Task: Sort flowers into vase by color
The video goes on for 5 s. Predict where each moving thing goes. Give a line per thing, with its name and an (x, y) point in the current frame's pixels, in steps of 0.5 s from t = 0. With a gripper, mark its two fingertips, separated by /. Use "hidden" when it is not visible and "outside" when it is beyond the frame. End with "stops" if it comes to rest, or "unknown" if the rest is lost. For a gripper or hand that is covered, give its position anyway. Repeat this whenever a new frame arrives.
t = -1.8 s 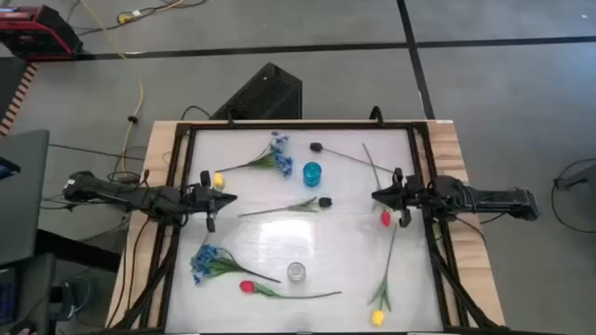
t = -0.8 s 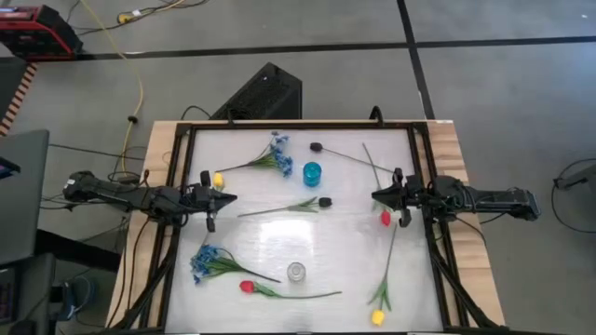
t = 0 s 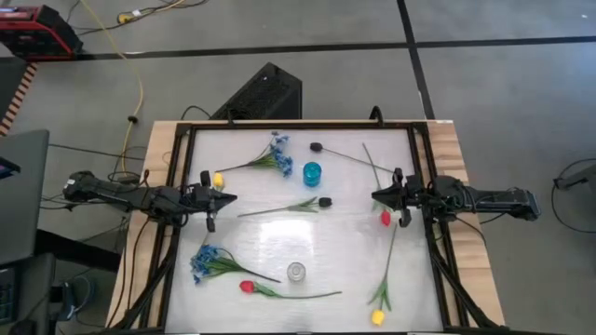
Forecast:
blue flower bunch: (265, 157) (265, 157) (265, 157) (265, 157) (265, 157) (265, 157) (265, 157) (267, 148) (284, 127) (303, 110) (310, 118)
robot's left gripper: (237, 198)/(237, 198) (234, 184)/(234, 184) (230, 168)/(230, 168) (256, 163)/(256, 163) (244, 155)/(244, 155) (239, 159)/(242, 167) (242, 162)/(246, 172) (248, 163)/(249, 166) (270, 130)/(270, 130) (304, 136)/(304, 136) (312, 143)/(312, 143)
robot's right gripper: (371, 197)/(371, 194) (372, 196)/(371, 193) (376, 170)/(377, 168) (370, 168)/(370, 165) (364, 171)/(367, 160) (361, 178)/(363, 166) (361, 186)/(361, 174) (361, 185)/(361, 173) (360, 181)/(362, 168) stops

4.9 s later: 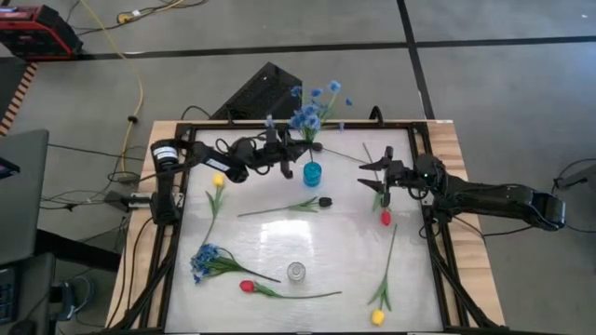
blue flower bunch: (309, 116) (315, 124) (321, 134) (324, 143) (327, 147) stops
blue flower bunch: (224, 265) (224, 265) (224, 265) (224, 265) (224, 265) (224, 265) (224, 265) (224, 265) (225, 261) (237, 236) (253, 213)
robot's left gripper: (311, 142)/(311, 143) (313, 146)/(313, 146) (315, 153)/(316, 157) (312, 154)/(313, 160) (273, 179)/(274, 186) (268, 230)/(265, 238) (253, 259)/(250, 268) (248, 260)/(245, 269) (245, 262)/(241, 269) (259, 228)/(259, 229) (273, 210)/(273, 211)
robot's right gripper: (357, 179)/(359, 167) (357, 179)/(359, 166) (357, 179)/(359, 166) (357, 179)/(359, 167) (357, 179)/(359, 167) (359, 174)/(360, 161) (354, 198)/(352, 185) (342, 222)/(339, 208) (342, 245)/(338, 231) (342, 248)/(338, 233) (325, 219)/(325, 205)

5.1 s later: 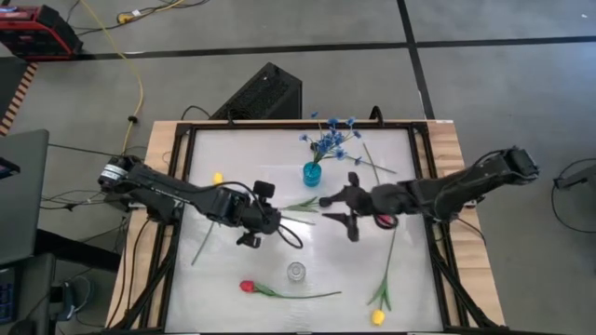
blue flower bunch: (256, 209) (256, 214) (256, 215) (256, 215) (265, 202) (278, 184) (275, 178) (278, 165) (282, 153) (285, 143) (288, 143)
robot's left gripper: (273, 214)/(273, 214) (276, 218)/(275, 219) (275, 217)/(275, 218) (276, 214)/(275, 216) (265, 194)/(263, 203) (235, 186)/(236, 196) (243, 194)/(246, 205) stops
robot's right gripper: (322, 214)/(323, 201) (295, 225)/(296, 214) (287, 230)/(288, 221) (287, 227)/(287, 225) (291, 223)/(291, 222) (309, 191)/(310, 190) (298, 177)/(298, 176) (300, 157)/(300, 156) stops

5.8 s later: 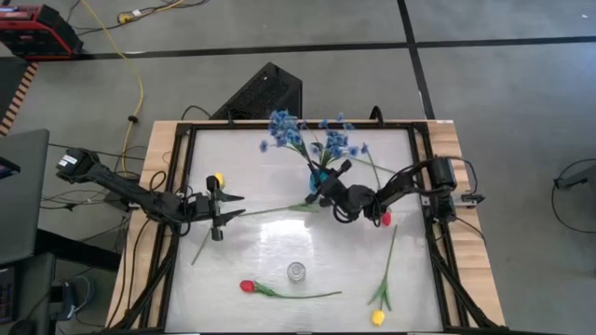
blue flower bunch: (292, 144) (290, 151) (287, 157) (287, 158) (287, 156) (301, 158) stops
robot's left gripper: (244, 199)/(246, 209) (245, 199)/(246, 209) (244, 197)/(246, 206) (246, 172)/(251, 177) (280, 150)/(286, 156) (293, 151)/(297, 160) (265, 171)/(267, 181) (269, 204)/(270, 213) (279, 199)/(281, 207) (274, 202)/(276, 210) (272, 210)/(273, 215)
robot's right gripper: (309, 164)/(312, 160) (310, 175)/(319, 166) (314, 206)/(320, 195) (299, 212)/(299, 211) (317, 208)/(317, 207) (337, 212)/(338, 212) (333, 221)/(334, 221) (339, 245)/(339, 244) stops

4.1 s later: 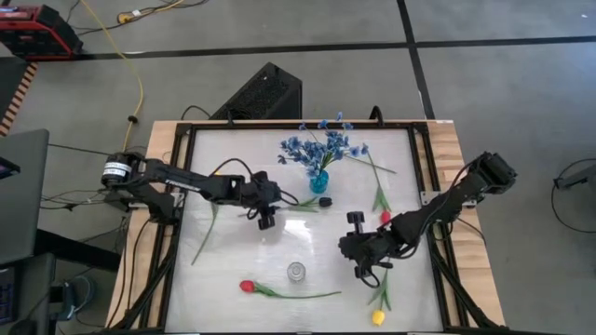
black tulip with leaves: (292, 207) (289, 207) (287, 208) (287, 212) (293, 216) (311, 229) (323, 234) (328, 223) (335, 191) (332, 175) (330, 168)
robot's left gripper: (278, 198)/(279, 207) (273, 203)/(275, 211) (271, 213)/(271, 214) (273, 208)/(273, 208) (276, 214)/(276, 214) (301, 231)/(301, 231) (306, 232)/(306, 232) (308, 222)/(307, 227) (293, 203)/(294, 213) stops
robot's right gripper: (339, 245)/(339, 244) (338, 242)/(338, 241) (346, 242)/(346, 241) (364, 235)/(364, 234) (322, 229)/(322, 228) (306, 232)/(306, 225) (306, 236)/(306, 220) (307, 222)/(307, 220) (322, 182)/(323, 181) (324, 167)/(325, 166) (325, 165)/(325, 164)

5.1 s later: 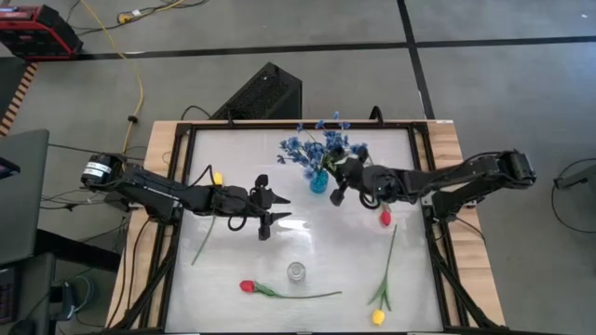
robot's left gripper: (291, 203)/(291, 213) (291, 203)/(291, 213) (288, 205)/(289, 214) (280, 222)/(280, 231) (272, 242)/(272, 252) (274, 239)/(273, 248) (276, 220)/(277, 230) (275, 204)/(276, 213) stops
robot's right gripper: (324, 165)/(325, 164) (323, 168)/(325, 165) (330, 179)/(336, 168) (345, 204)/(349, 192) (360, 249)/(361, 235) (388, 272)/(383, 257) (388, 270)/(382, 258) (378, 224)/(376, 216) (373, 172)/(375, 168) (364, 171)/(365, 167) (361, 167)/(362, 163)

